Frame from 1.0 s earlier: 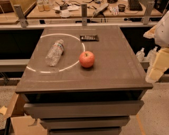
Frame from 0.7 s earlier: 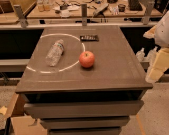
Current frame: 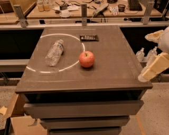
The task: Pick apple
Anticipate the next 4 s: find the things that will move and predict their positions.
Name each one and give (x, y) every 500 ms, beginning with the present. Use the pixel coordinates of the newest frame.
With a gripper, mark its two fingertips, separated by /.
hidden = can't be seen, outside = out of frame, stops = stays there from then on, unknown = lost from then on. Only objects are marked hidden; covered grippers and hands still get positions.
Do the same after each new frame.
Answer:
robot gripper: (140, 79)/(146, 37) (125, 74)/(136, 36) (120, 73)/(132, 36) (118, 73)/(129, 37) (108, 73)/(120, 40) (99, 73)/(111, 43) (92, 73)/(104, 45) (87, 71)/(96, 47) (82, 67)/(88, 51)

